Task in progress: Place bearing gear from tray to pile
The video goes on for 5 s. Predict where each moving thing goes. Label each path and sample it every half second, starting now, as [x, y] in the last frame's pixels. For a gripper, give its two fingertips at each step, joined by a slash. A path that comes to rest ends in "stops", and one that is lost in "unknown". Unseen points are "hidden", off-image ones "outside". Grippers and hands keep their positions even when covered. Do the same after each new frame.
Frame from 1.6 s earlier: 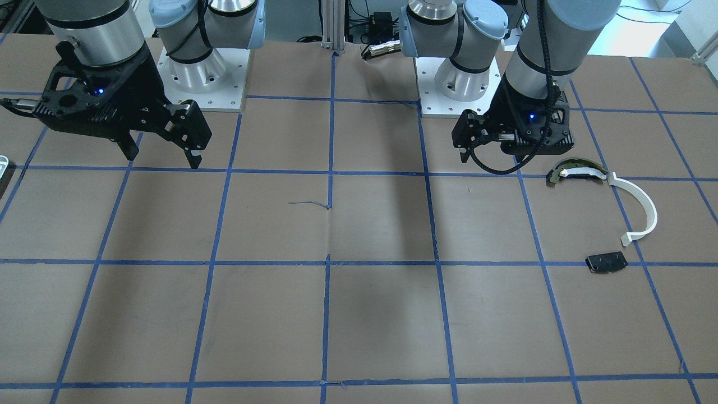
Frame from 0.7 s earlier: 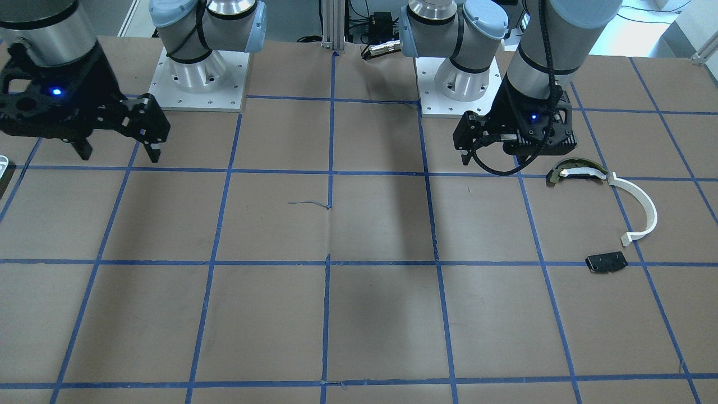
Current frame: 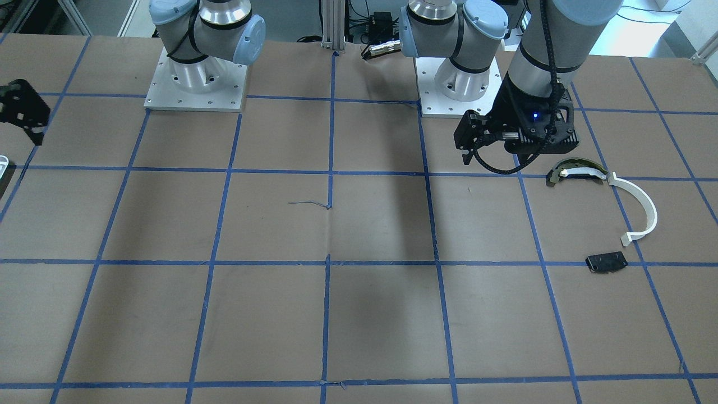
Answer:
robot's right gripper: [2, 133]/outside outside outside outside outside outside outside outside outside outside outside

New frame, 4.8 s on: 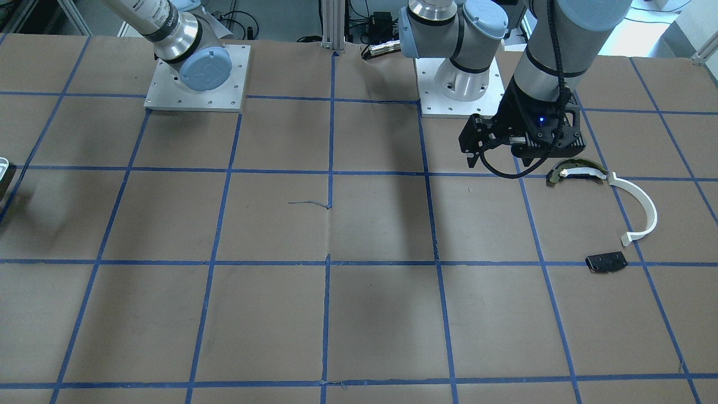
robot's left gripper: [521, 164]/[472, 165] [523, 166]/[473, 167] [523, 166]/[473, 167] [523, 166]/[473, 167] [523, 166]/[473, 167] [522, 166]/[473, 167] [521, 168]/[472, 170] [520, 174]/[471, 176] [507, 212]/[459, 213] [447, 256]/[401, 253] [387, 281]/[343, 275]
robot's right gripper: outside outside outside [58, 139]/[45, 146] [171, 176]/[157, 181] [299, 237]/[287, 239] [346, 254]/[333, 256] [350, 251]/[326, 254] [271, 217]/[243, 224] [126, 170]/[94, 184] outside

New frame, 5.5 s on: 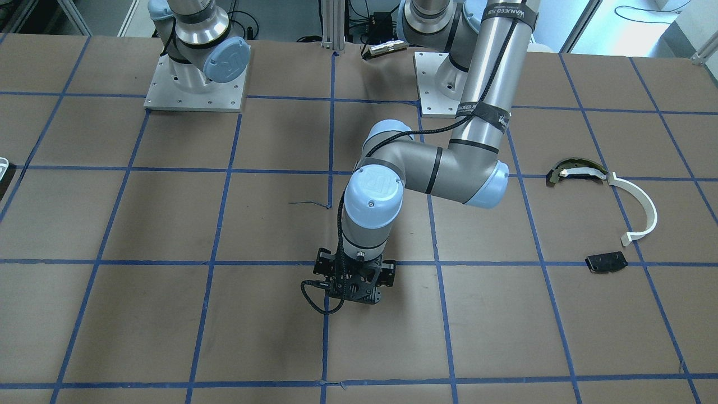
robot's left gripper: [367, 288]/[327, 281] [363, 282]/[324, 275] [360, 278]/[322, 271] [355, 275]/[321, 268] [345, 274]/[324, 270] [343, 276]/[333, 274] [423, 289]/[412, 287] [555, 266]/[544, 265] [616, 229]/[607, 227] [624, 215]/[615, 214] [613, 219]/[605, 218]
robot's right gripper: outside outside outside outside outside outside outside outside outside [14, 161]/[0, 167] [148, 176]/[135, 180]

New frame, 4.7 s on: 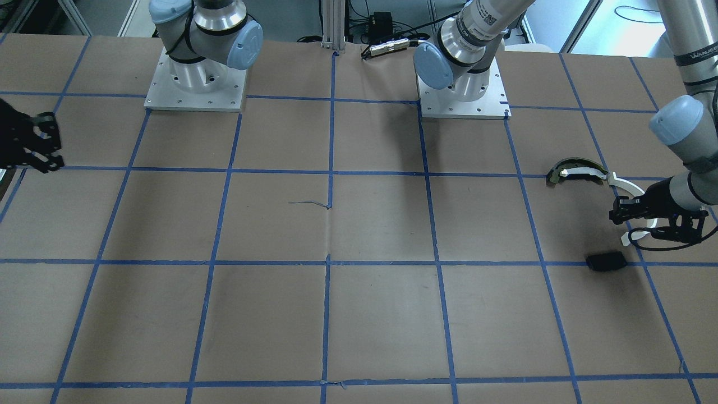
robot's left gripper: [619, 217]/[610, 216] [613, 219]/[604, 218] [628, 218]/[599, 213] [658, 227]/[618, 219] [619, 250]/[573, 241] [538, 262]/[493, 254] [459, 260]/[415, 251] [409, 258]/[367, 248] [384, 263]/[345, 253] [377, 263]/[341, 253] [374, 263]/[343, 255]
robot's right gripper: [54, 163]/[40, 168] [194, 191]/[181, 194] [305, 236]/[294, 236] [333, 248]/[322, 247] [335, 240]/[299, 237] [268, 206]/[219, 201] [195, 155]/[138, 149] [182, 138]/[123, 132] [173, 153]/[112, 147] [175, 156]/[113, 150] [182, 143]/[122, 137]

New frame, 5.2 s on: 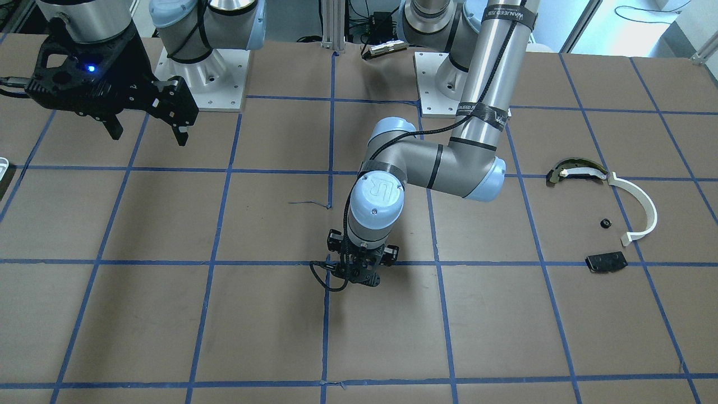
robot's left gripper: [373, 263]/[344, 255] [365, 263]/[350, 259] [390, 273]/[380, 271] [506, 279]/[495, 277] [601, 247]/[592, 245] [611, 229]/[602, 228] [606, 223]/[598, 222] [605, 223]/[596, 222] [617, 224]/[590, 221] [628, 226]/[592, 221] [641, 238]/[593, 234]

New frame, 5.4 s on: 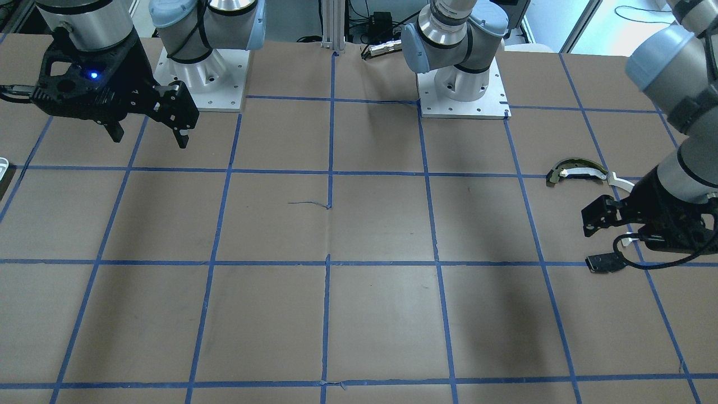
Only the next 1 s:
robot's left gripper: [610, 220]/[556, 216] [566, 191]/[512, 185] [534, 167]/[483, 165]

